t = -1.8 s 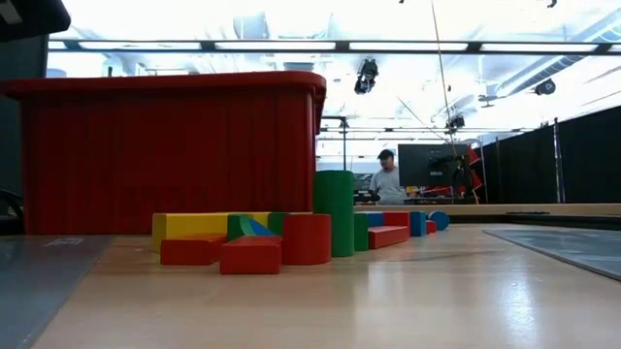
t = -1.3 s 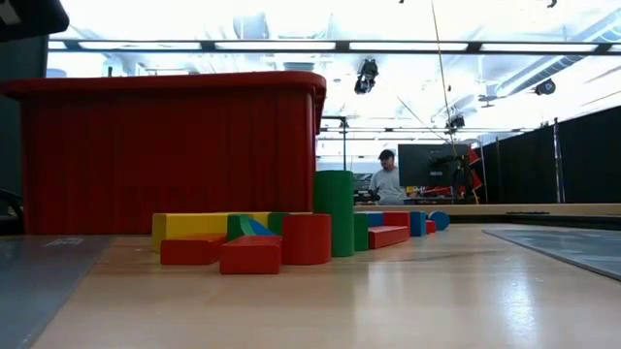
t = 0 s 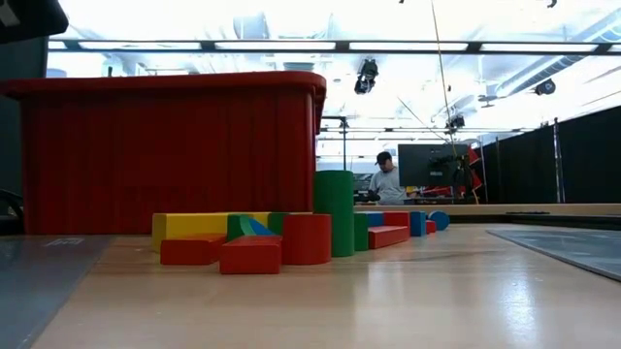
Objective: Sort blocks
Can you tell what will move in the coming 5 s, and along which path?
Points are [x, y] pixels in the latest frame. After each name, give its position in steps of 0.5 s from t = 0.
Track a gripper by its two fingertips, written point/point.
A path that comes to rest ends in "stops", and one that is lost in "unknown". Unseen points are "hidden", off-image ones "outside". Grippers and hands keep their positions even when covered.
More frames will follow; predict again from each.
gray plastic bin lid: [576, 246] [576, 246] [569, 240] [562, 242] [561, 252] [561, 258] stops

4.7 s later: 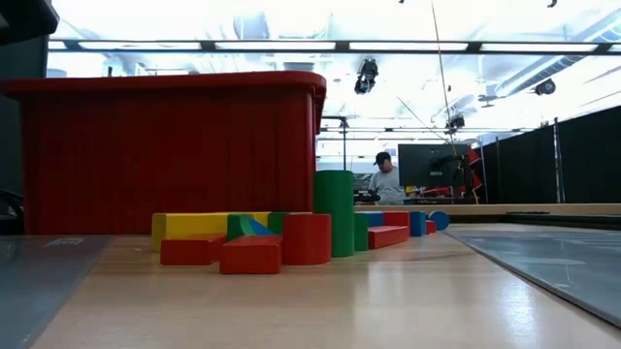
gray plastic bin lid: [561, 260] [561, 260] [561, 260] [561, 258] [560, 253] [554, 246] stops

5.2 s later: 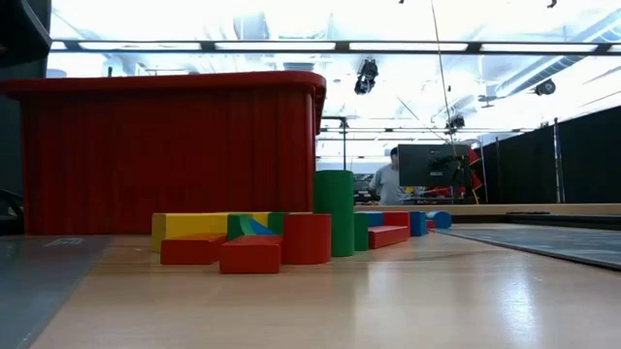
gray plastic bin lid: [553, 243] [559, 242] [561, 241] [564, 240] stops

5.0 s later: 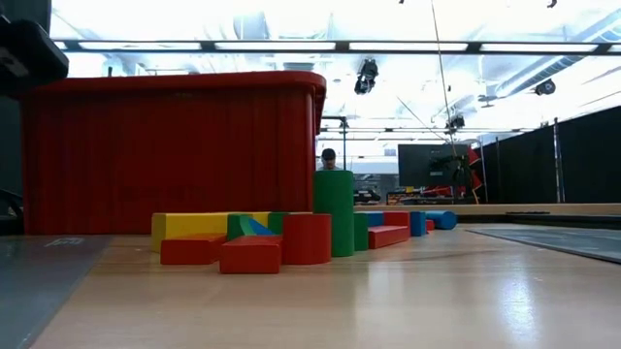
gray plastic bin lid: [567, 240] [565, 240] [565, 240] [567, 235] [572, 221] [576, 242] [576, 242] [576, 242] [576, 242] [576, 242] [548, 269]
yellow rectangular block: [192, 233] [192, 233] [192, 233] [192, 233] [192, 233] [192, 233] [192, 233] [192, 233] [192, 233] [192, 233] [180, 234]

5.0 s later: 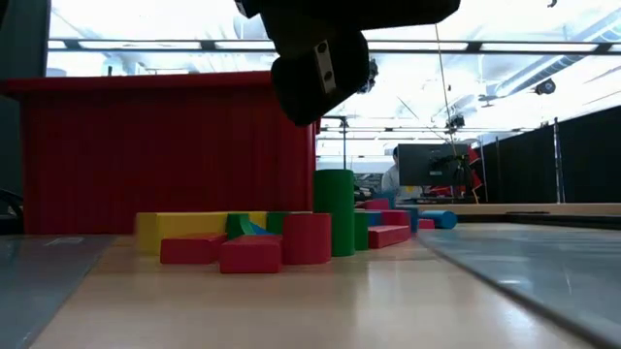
gray plastic bin lid: [548, 269] [541, 271] [541, 271] [541, 271] [541, 271] [541, 271] [541, 271] [541, 271] [541, 271] [540, 272] [533, 272]
yellow rectangular block: [180, 234] [164, 234] stops
flat red block: [388, 237] [383, 237] [383, 237] [383, 237] [383, 237] [383, 237] [383, 237] [383, 237] [383, 237] [382, 237] [373, 237]
black robot gripper: [456, 4]/[441, 15] [427, 48]/[414, 65] [437, 66]/[424, 84] [488, 95]/[470, 114] [533, 135]/[510, 155] stops

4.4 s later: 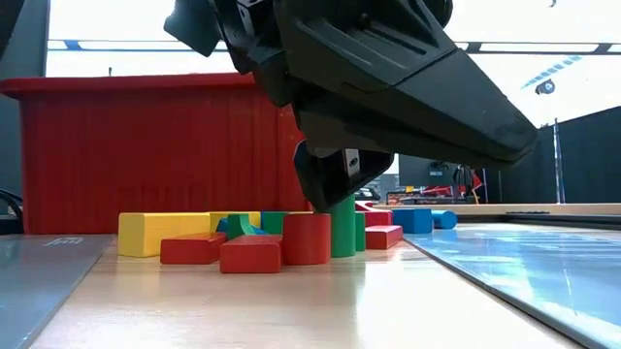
gray plastic bin lid: [541, 271] [535, 272] [528, 273] [524, 272] [512, 255] [466, 200] [470, 195] [469, 190] [466, 185] [474, 173] [484, 159]
yellow rectangular block: [164, 234] [163, 234] [162, 234] [161, 234] [158, 234] [146, 234] stops
flat red block: [193, 249] [190, 249] [188, 248] [186, 248] [178, 249] [146, 253] stops
red rounded block: [307, 239] [304, 240] [302, 240] [301, 240] [299, 241] [294, 243] stops
tall green cylinder block: [334, 213] [332, 213] [331, 213] [330, 213] [327, 213] [316, 213] stops
green arch block: [244, 234] [240, 234] [237, 234] [235, 234] [230, 234] [210, 238] stops
flat red block: [383, 237] [375, 237] [366, 237] [361, 238] [357, 238] [339, 238] stops
blue rectangular block: [412, 221] [406, 221] [400, 220] [395, 220] [383, 218] [350, 213] [350, 213] [348, 213] [345, 213] hidden hidden
black robot gripper: [534, 137]/[511, 157] [532, 136]/[510, 157] [531, 136]/[509, 156] [530, 135]/[509, 156] [528, 132]/[506, 155] [514, 119]/[493, 149] [522, 82]/[499, 130] [489, 45]/[498, 119] [445, 7]/[495, 109] [429, 0]/[486, 100] [418, 0]/[477, 90]

